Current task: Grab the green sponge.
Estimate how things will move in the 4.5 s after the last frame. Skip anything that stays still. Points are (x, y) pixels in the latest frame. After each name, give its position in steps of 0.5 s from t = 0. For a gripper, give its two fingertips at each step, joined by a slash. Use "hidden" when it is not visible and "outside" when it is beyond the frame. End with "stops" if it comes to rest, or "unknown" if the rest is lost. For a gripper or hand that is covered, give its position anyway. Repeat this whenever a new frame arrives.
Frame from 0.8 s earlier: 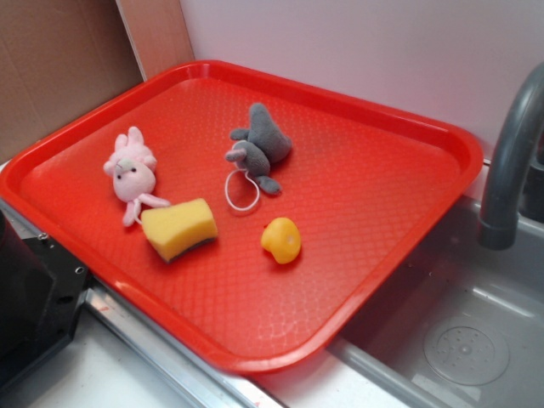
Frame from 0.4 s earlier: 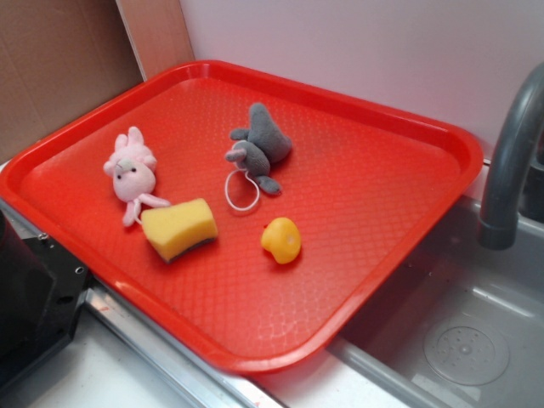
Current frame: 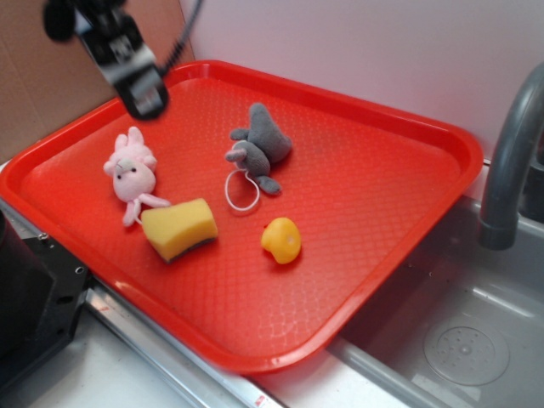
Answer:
yellow and green sponge: (179, 229) (179, 230) (180, 235) (170, 238) (152, 242) (146, 244) (149, 247) (153, 214) (120, 102) (83, 22)
robot's right gripper: (125, 66)/(153, 101) (156, 99)/(180, 140) (184, 178)/(202, 222) (241, 216)/(254, 247) (193, 152)/(204, 173) (156, 172)/(167, 216) (158, 242)/(168, 281) (177, 242)/(183, 269) (163, 112)/(176, 128) (109, 10)/(131, 15)

